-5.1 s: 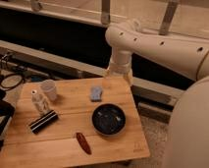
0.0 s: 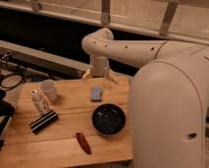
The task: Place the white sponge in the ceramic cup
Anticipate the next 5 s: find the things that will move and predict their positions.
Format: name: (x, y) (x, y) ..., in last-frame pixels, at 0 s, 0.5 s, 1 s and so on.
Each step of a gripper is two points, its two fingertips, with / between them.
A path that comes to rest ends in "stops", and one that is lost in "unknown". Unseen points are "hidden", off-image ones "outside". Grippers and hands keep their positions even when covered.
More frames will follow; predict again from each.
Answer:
robot's right gripper: (86, 82)/(114, 84) (84, 83)/(112, 85) (83, 84)/(111, 86) (81, 85)/(109, 86) (80, 86)/(108, 87) (80, 87)/(107, 87) (79, 87)/(106, 88) (79, 87)/(106, 88) (79, 88)/(106, 88) (78, 88)/(105, 88) (77, 89)/(104, 89)

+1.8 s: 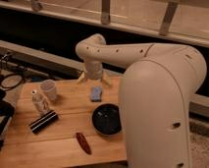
robot's right gripper: (81, 86)/(108, 87) (80, 86)/(107, 87) (80, 87)/(107, 87) (79, 87)/(106, 88) (79, 88)/(106, 88) (78, 88)/(105, 88) (77, 89)/(104, 89) (77, 89)/(103, 89) (76, 90)/(102, 90) (81, 88)/(106, 87) (81, 87)/(105, 87)

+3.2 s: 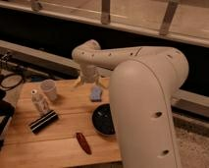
robot's right gripper: (77, 89)/(104, 89) (76, 90)/(103, 90) (76, 89)/(103, 89) (82, 88)/(106, 87) (82, 86)/(106, 89) (81, 88)/(105, 88) (80, 89)/(104, 89) (79, 89)/(103, 89) (79, 90)/(103, 90) (80, 90)/(103, 90) (83, 90)/(106, 91)

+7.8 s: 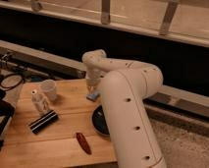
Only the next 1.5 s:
robot's right gripper: (90, 93)/(93, 94) (85, 87)/(99, 87) (85, 87)/(103, 87) (85, 89)/(103, 90)

